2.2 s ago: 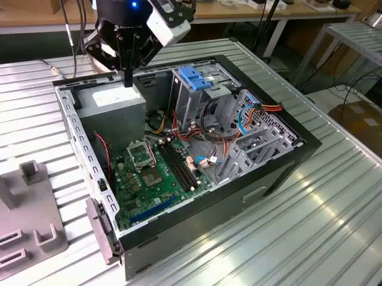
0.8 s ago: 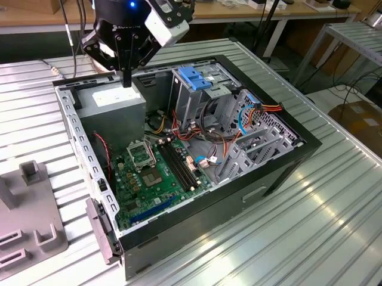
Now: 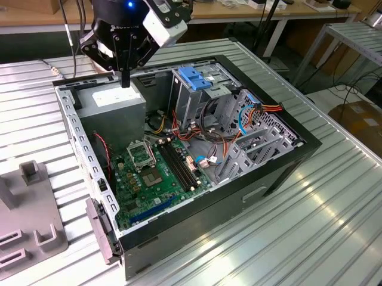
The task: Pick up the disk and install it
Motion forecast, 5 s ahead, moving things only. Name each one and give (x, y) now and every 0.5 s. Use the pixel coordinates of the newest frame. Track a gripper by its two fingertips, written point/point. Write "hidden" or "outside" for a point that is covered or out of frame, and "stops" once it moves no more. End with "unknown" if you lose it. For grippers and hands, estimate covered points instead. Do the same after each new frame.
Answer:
gripper: (126, 86)/(126, 86) (125, 86)/(125, 86) (124, 86)/(124, 86) (124, 86)/(123, 86) (122, 87)/(122, 87) (121, 87)/(121, 87) (120, 87)/(120, 87) (119, 87)/(119, 87) (118, 87)/(118, 87) stops

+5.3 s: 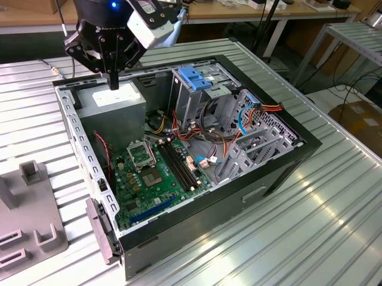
gripper: (115, 88)/(115, 88) (114, 88)/(114, 88) (112, 89)/(112, 89) (111, 89)/(111, 89) (110, 89)/(110, 89) (109, 89)/(109, 89) (107, 90)/(107, 90) (104, 90)/(104, 90) (102, 91)/(102, 91) (99, 91)/(99, 91) (96, 92)/(96, 92)

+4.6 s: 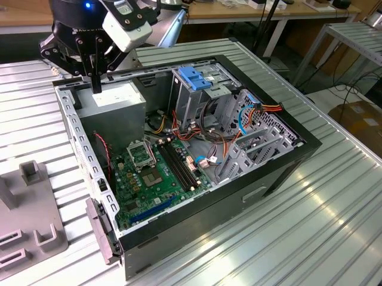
gripper: (98, 91)/(98, 91) (95, 92)/(95, 92) (92, 93)/(92, 93) (89, 93)/(89, 93) (86, 94)/(86, 94) (80, 95)/(79, 95) (76, 96)/(76, 96) (72, 97)/(72, 97) (68, 98)/(68, 98) (65, 98)/(65, 98) (61, 99)/(61, 99)

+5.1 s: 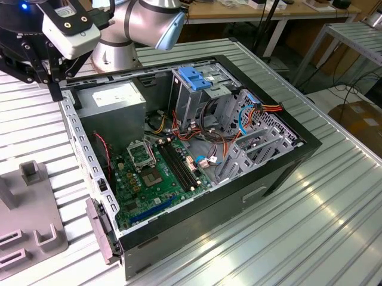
gripper: (60, 99)/(60, 99) (56, 100)/(56, 100) (52, 101)/(52, 101) (47, 102)/(47, 102) (43, 103)/(42, 103) (37, 104)/(37, 104) (32, 105)/(32, 105) (27, 106)/(26, 106) (22, 107)/(22, 107) (16, 109)/(16, 109) (11, 110)/(11, 110)

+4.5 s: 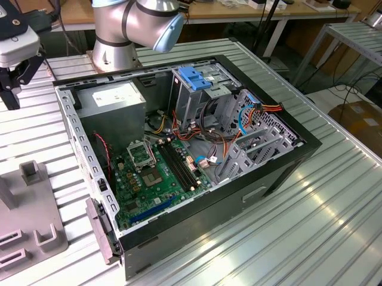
gripper: (16, 109)/(16, 109) (11, 110)/(11, 110) (5, 111)/(5, 111) outside outside outside outside outside outside outside outside

